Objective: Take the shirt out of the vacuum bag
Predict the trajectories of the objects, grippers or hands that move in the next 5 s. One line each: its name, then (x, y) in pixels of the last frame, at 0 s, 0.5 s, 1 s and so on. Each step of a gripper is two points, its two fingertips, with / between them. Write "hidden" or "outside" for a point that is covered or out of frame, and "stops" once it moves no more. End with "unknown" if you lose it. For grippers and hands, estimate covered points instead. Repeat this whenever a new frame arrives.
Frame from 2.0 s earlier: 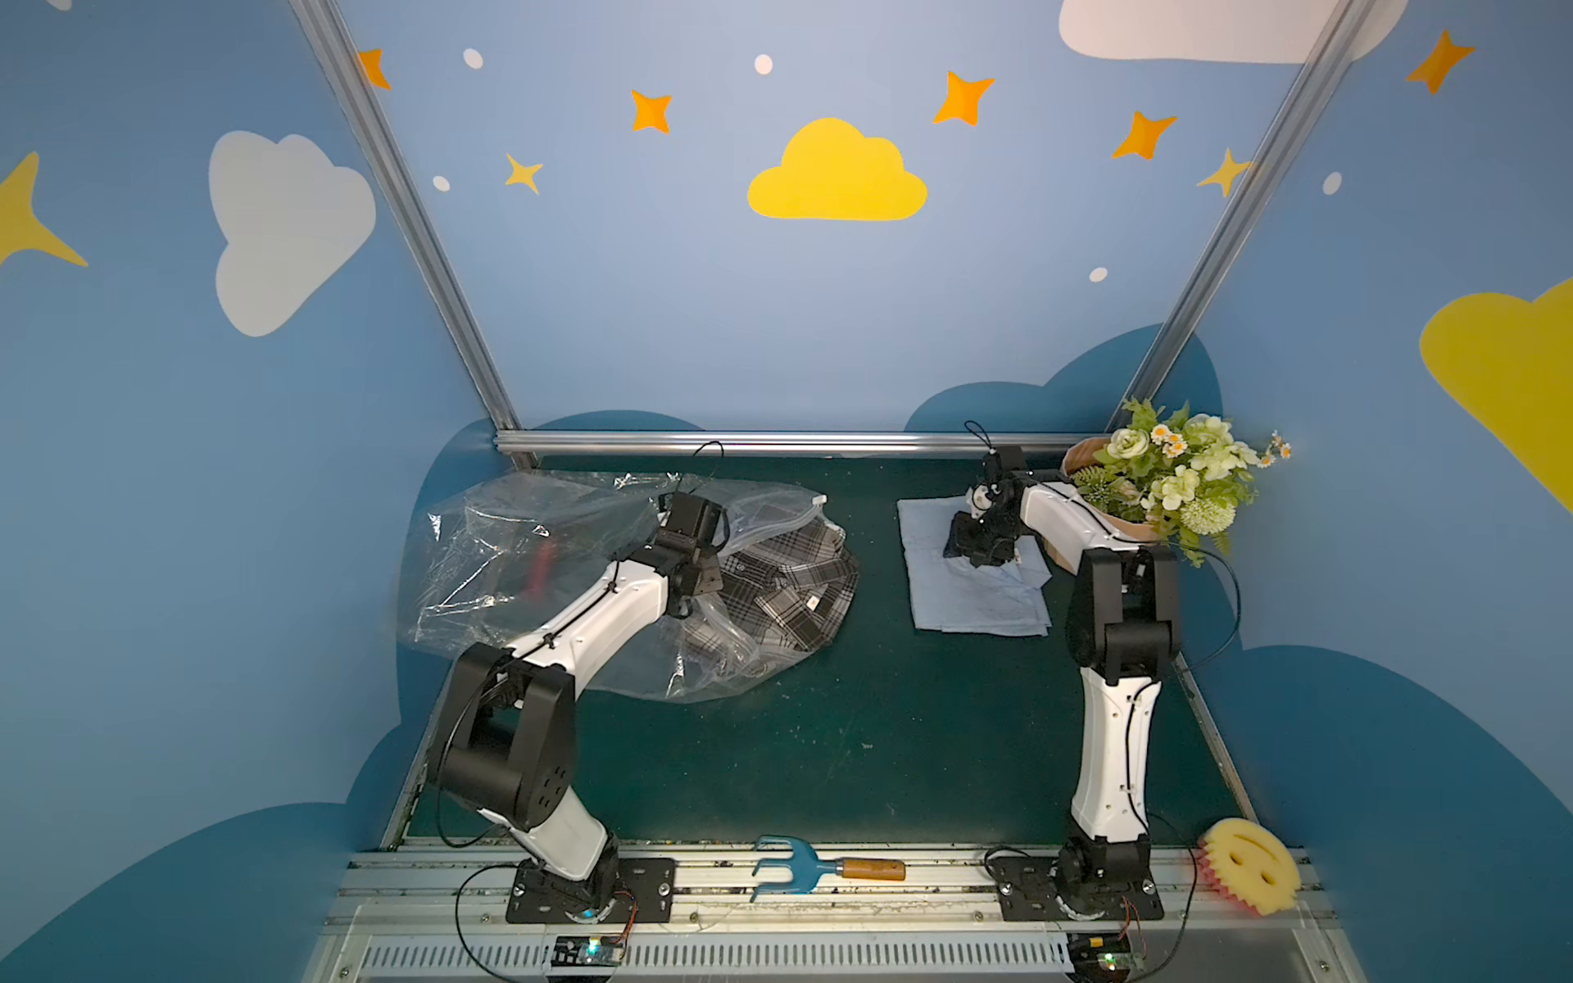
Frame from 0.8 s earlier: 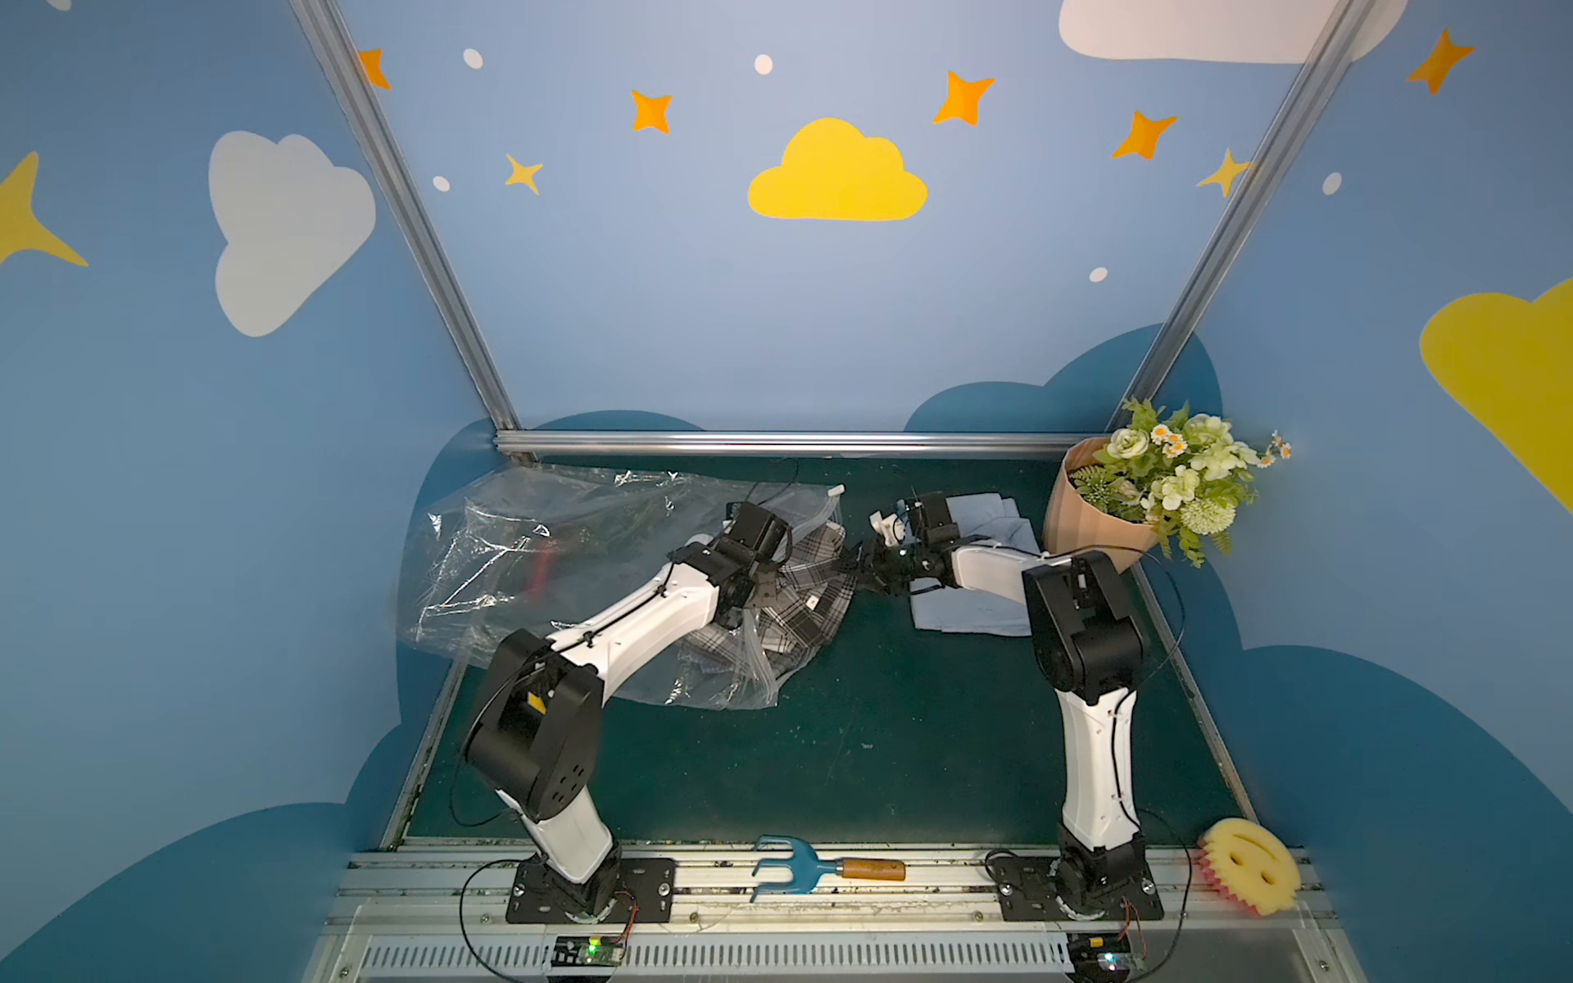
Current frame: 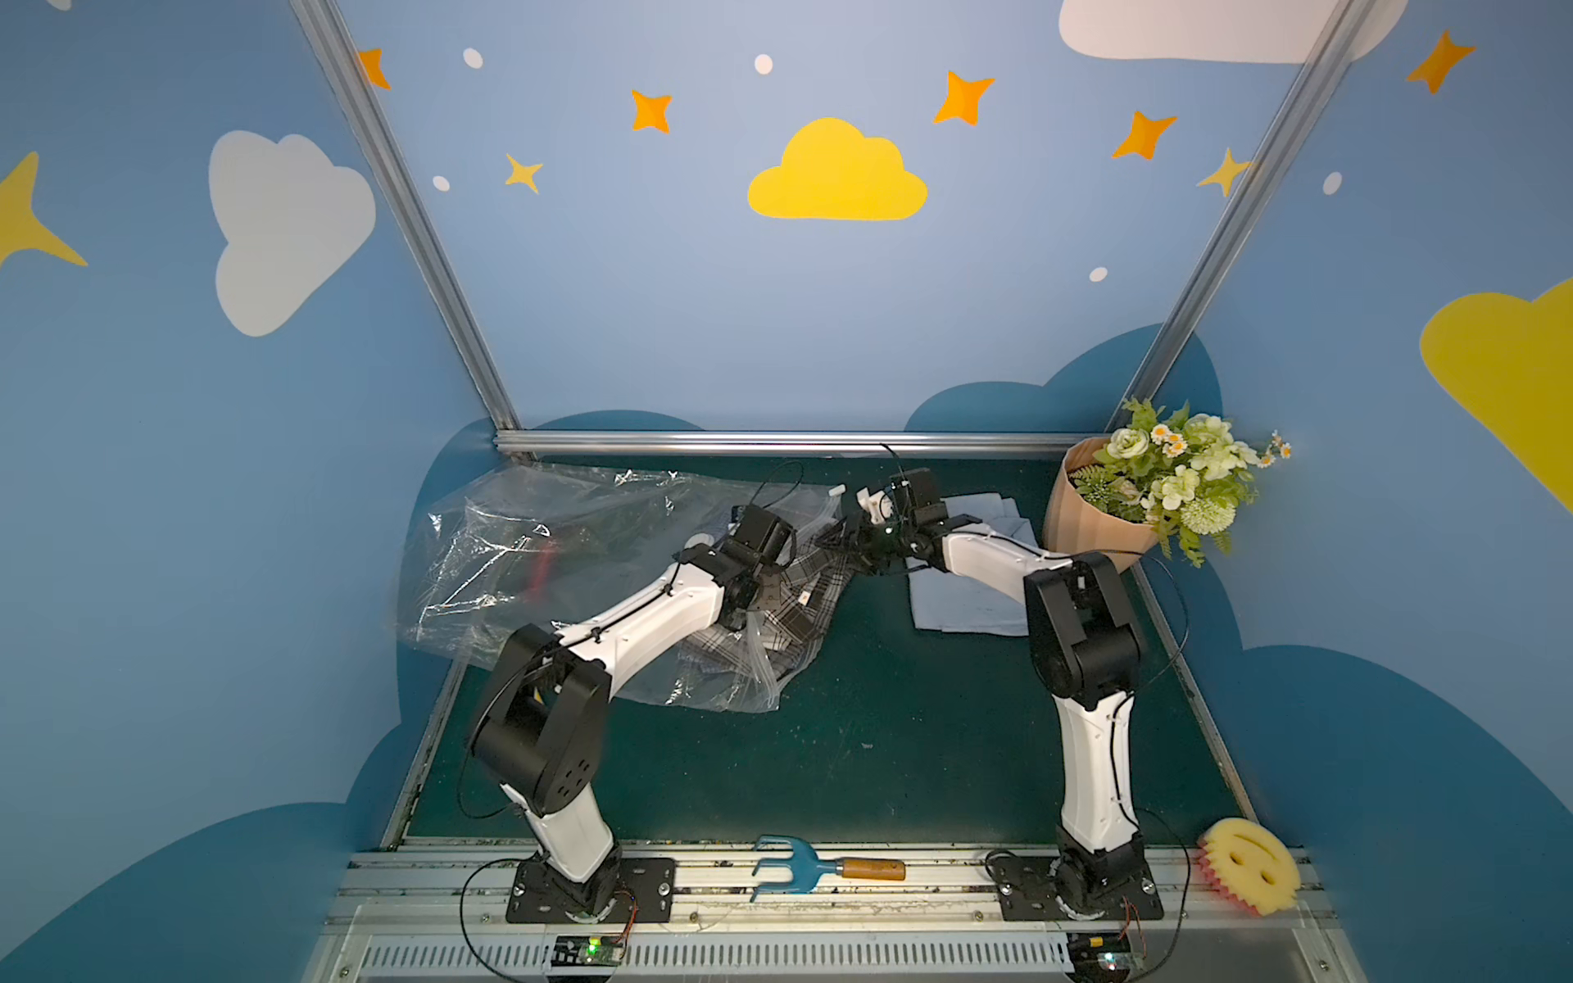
dark grey plaid shirt: (772, 590) (770, 590) (769, 590) (769, 590) (769, 589) (769, 588) (769, 587) (767, 585) (774, 583) (808, 578) (879, 585)
robot's left gripper: (751, 587)/(751, 587) (752, 589)/(752, 589) (753, 589)/(753, 589) (755, 589)/(755, 589) (741, 588)/(768, 588) (693, 543)/(734, 533) (674, 592)/(694, 582) (687, 595)/(689, 594) stops
robot's right gripper: (818, 543)/(832, 556) (826, 570)/(842, 584) (829, 581)/(846, 597) (828, 582)/(833, 587) (839, 567)/(839, 567) (834, 546)/(834, 546) (825, 547)/(825, 547) (829, 546)/(829, 546) (835, 538)/(835, 538) (867, 527)/(867, 527) (937, 533)/(937, 533)

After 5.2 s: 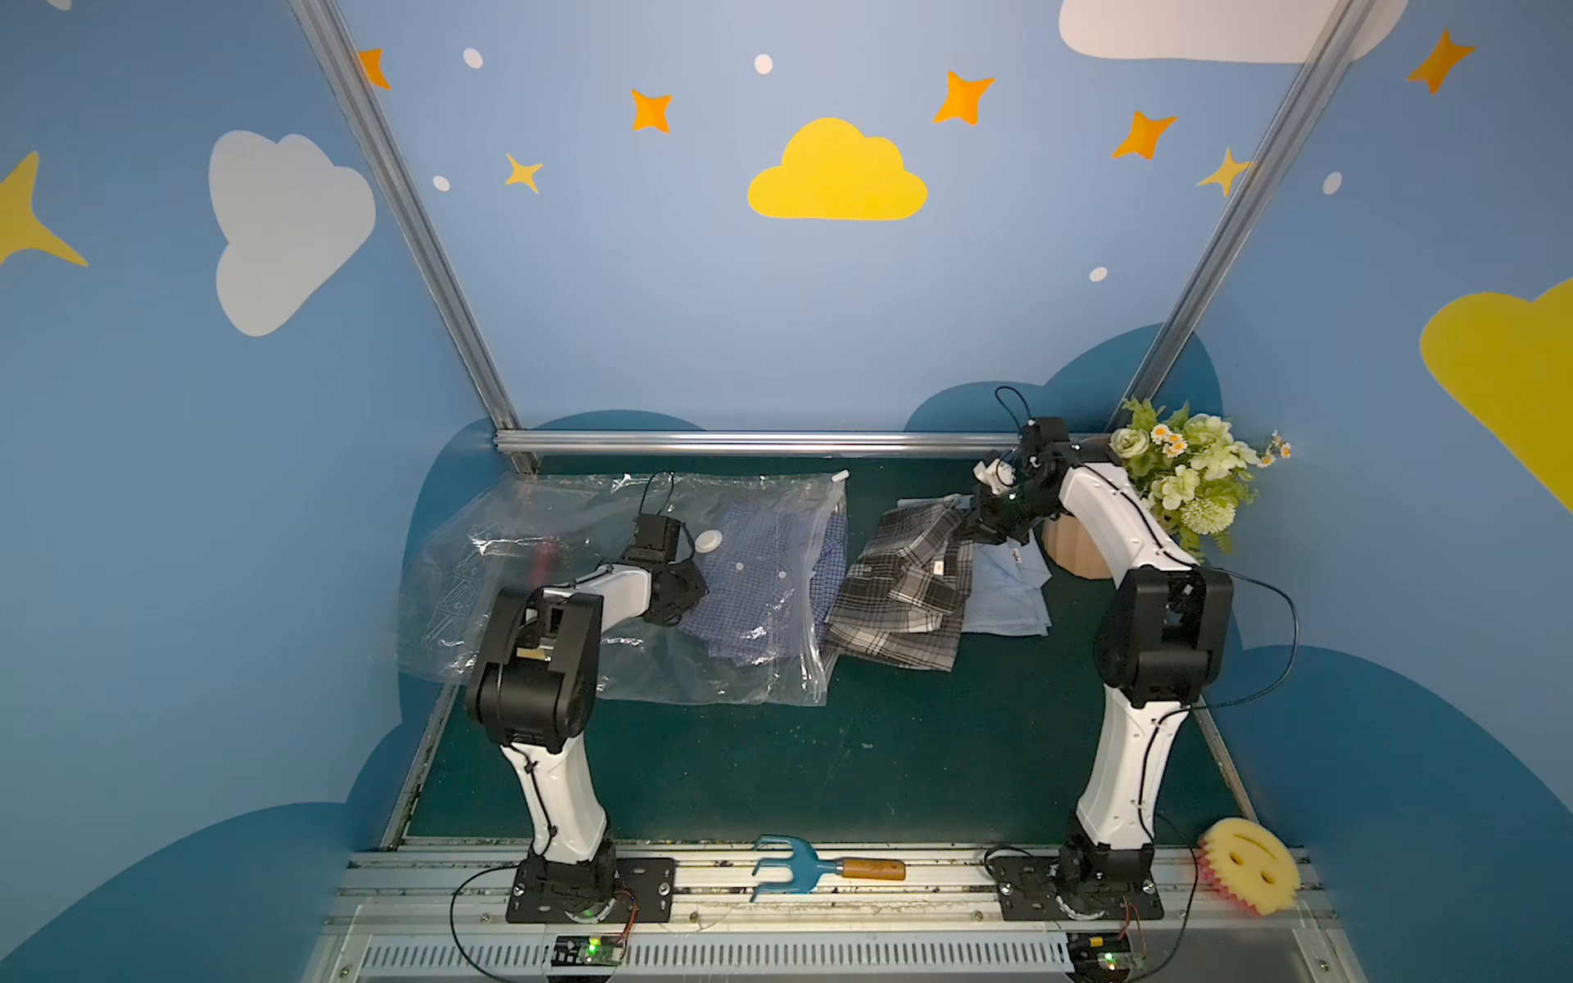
dark grey plaid shirt: (902, 587) (934, 595) (934, 595) (935, 595) (938, 592) (950, 566) (974, 528) (979, 543) stops
robot's left gripper: (695, 595)/(695, 595) (731, 559)/(762, 550) (851, 619)/(880, 618) (859, 628)/(886, 625) (874, 628)/(882, 627) (901, 599)/(901, 599) (928, 580)/(928, 580) (937, 580)/(937, 580) (927, 601)/(932, 600) (916, 570)/(942, 569) (829, 565)/(860, 562)
robot's right gripper: (956, 536)/(956, 536) (988, 551)/(988, 551) (992, 563)/(992, 564) (989, 560)/(989, 560) (987, 559)/(987, 559) (990, 523)/(991, 523) (1010, 485)/(1011, 485) (1015, 480)/(1015, 481) (1009, 472)/(1028, 482) (961, 497)/(975, 501) (930, 571)/(941, 576)

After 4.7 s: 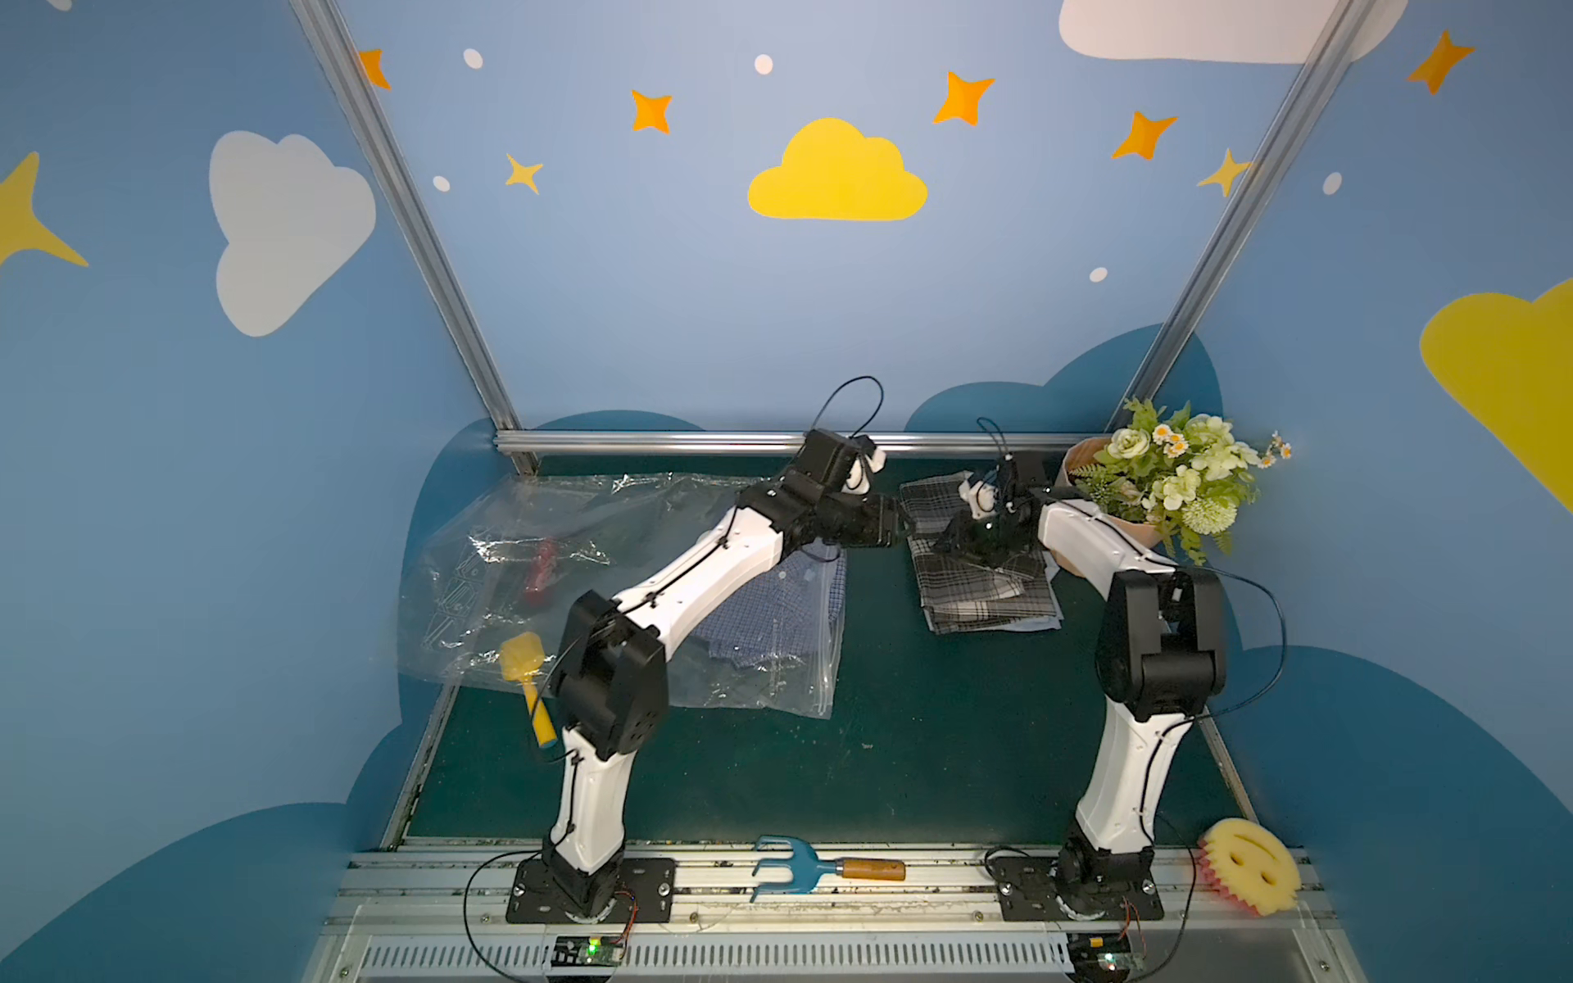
blue checked shirt: (764, 582) (764, 582) (764, 582) (766, 582) (768, 582) (769, 582) (769, 582) (768, 584) (765, 586) (771, 589) (807, 588)
robot's left gripper: (884, 528)/(913, 527) (817, 587)/(851, 586) (814, 592)/(844, 596) (816, 585)/(816, 585) (802, 553)/(802, 553) (804, 555)/(804, 555) (806, 556)/(806, 556) (809, 559)/(809, 559) (799, 565)/(823, 566) (728, 542)/(761, 534) (688, 577)/(696, 572)
robot's right gripper: (935, 548)/(948, 552) (934, 570)/(946, 576) (937, 549)/(950, 555) (861, 566)/(875, 574) (838, 537)/(850, 546) (831, 532)/(843, 539) (825, 535)/(837, 542) (826, 543)/(838, 549) (830, 546)/(831, 547) (835, 537)/(835, 538) (869, 541)/(869, 541)

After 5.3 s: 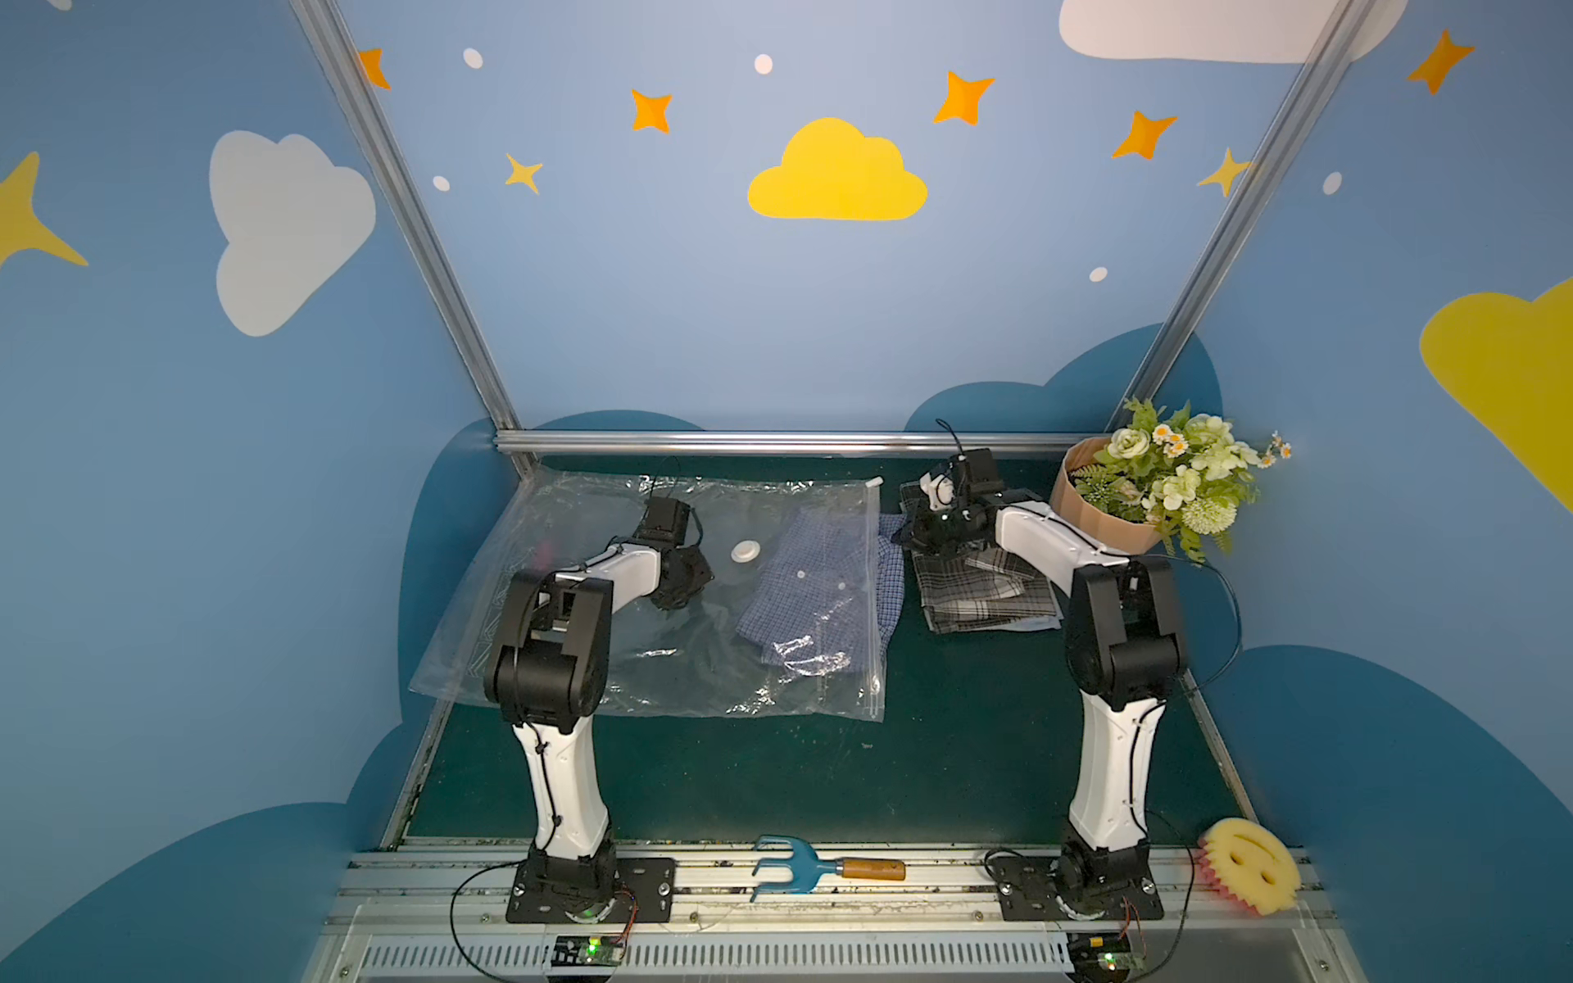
blue checked shirt: (826, 587) (865, 583) (928, 576) (941, 580) stops
robot's left gripper: (695, 584)/(697, 583) (699, 580)/(699, 580) (699, 577)/(699, 577) (784, 523)/(812, 515) (903, 577)/(930, 575) (848, 583)/(872, 578) (830, 587)/(853, 581) (785, 577)/(808, 569) (846, 552)/(876, 552) (852, 586)/(880, 585) (865, 597)/(891, 596)
robot's right gripper: (892, 539)/(892, 539) (919, 524)/(919, 524) (990, 513)/(990, 514) (1009, 537)/(1009, 537) (1006, 536)/(1006, 536) (1005, 535)/(1005, 535) (1017, 525)/(1017, 525) stops

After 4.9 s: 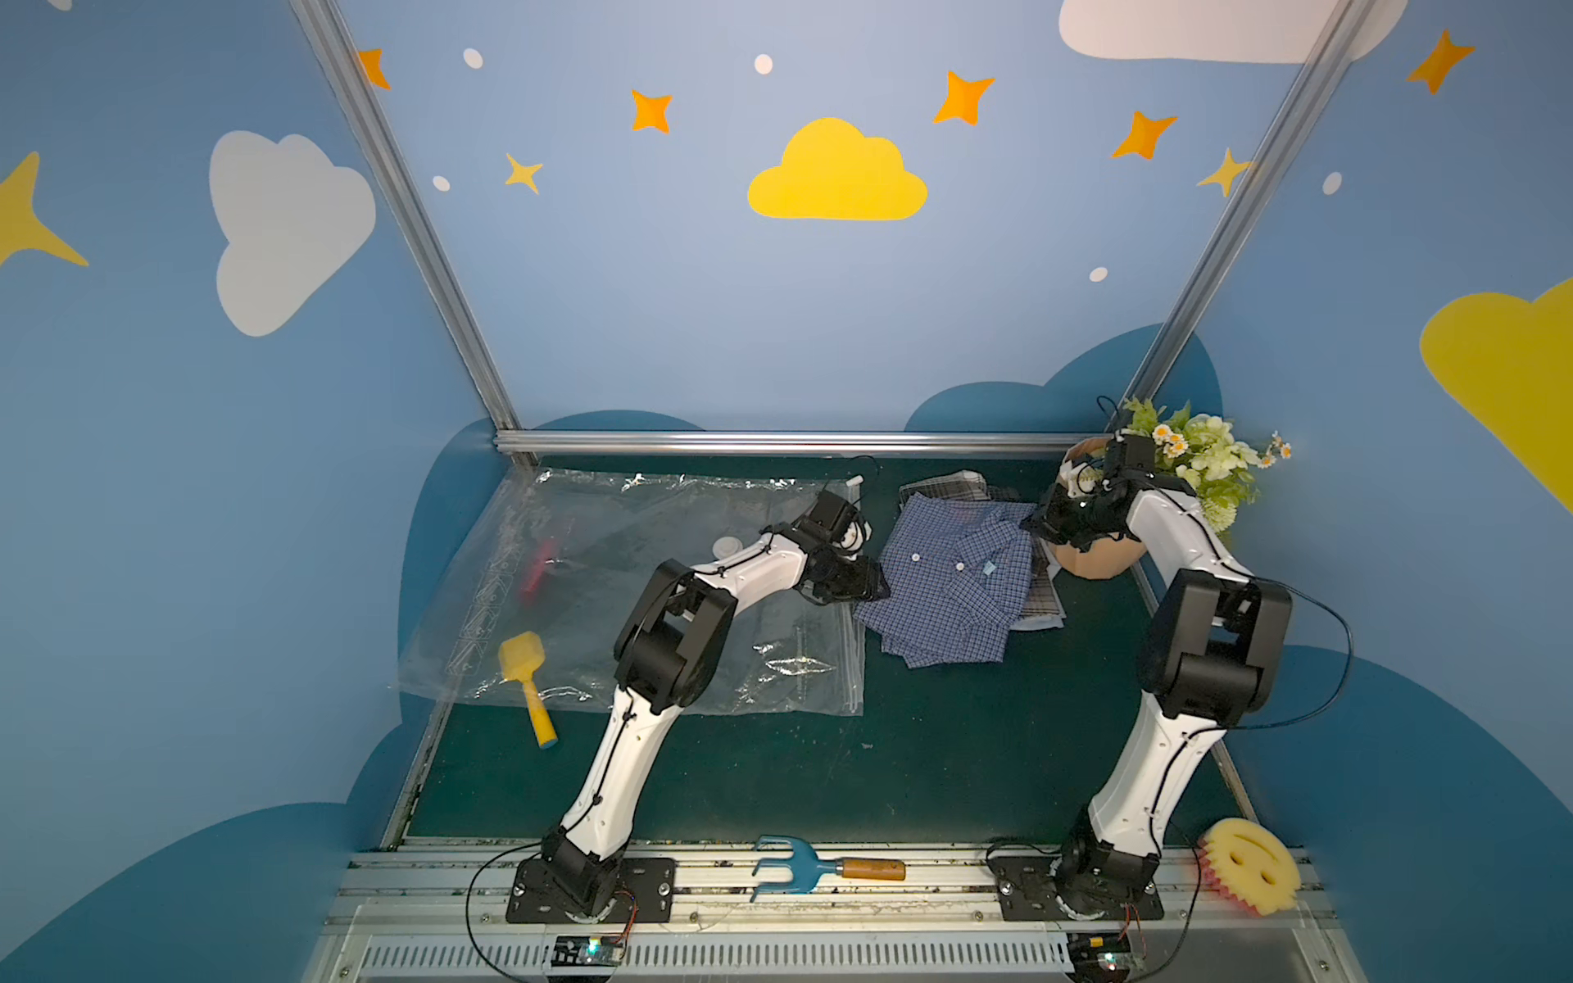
blue checked shirt: (949, 580) (949, 580) (953, 578) (976, 547) (987, 530) (987, 534) (986, 549) stops
robot's left gripper: (861, 593)/(888, 592) (875, 597)/(886, 597) (892, 594)/(894, 594) (935, 551)/(937, 551) (935, 563)/(938, 562) (941, 567)/(946, 566) (928, 570)/(949, 568) (819, 536)/(843, 531) (701, 589)/(723, 576) (662, 586)/(685, 571) (593, 606)/(621, 586)
robot's right gripper: (1020, 525)/(1020, 525) (1017, 523)/(1017, 523) (1007, 516)/(1008, 516) (1014, 464)/(1014, 464) (1010, 460)/(1010, 460) (1011, 454)/(1018, 461) (993, 450)/(1012, 461) (936, 546)/(945, 551) (933, 550)/(943, 556) (912, 565)/(920, 570) (925, 556)/(940, 563)

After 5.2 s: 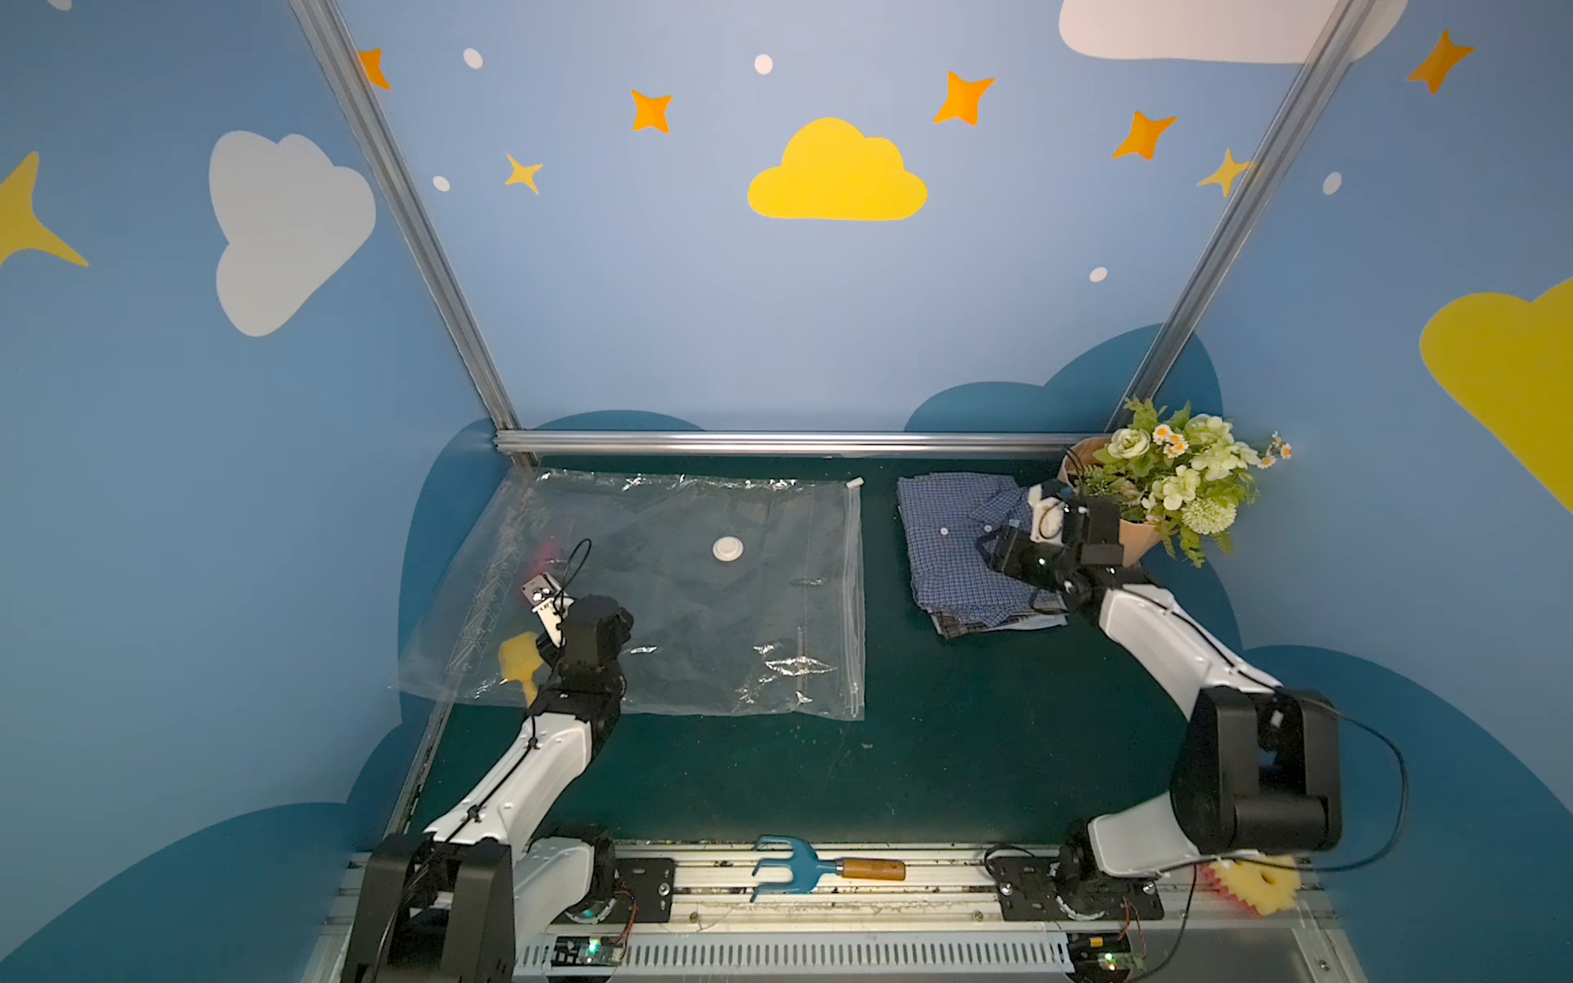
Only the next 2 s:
robot's left gripper: (562, 620)/(595, 598) (552, 638)/(601, 613) (573, 614)/(629, 594) (584, 608)/(641, 593) (586, 608)/(642, 593)
robot's right gripper: (977, 542)/(1002, 552) (1023, 611)/(1067, 621) (1017, 590)/(1061, 595) stops

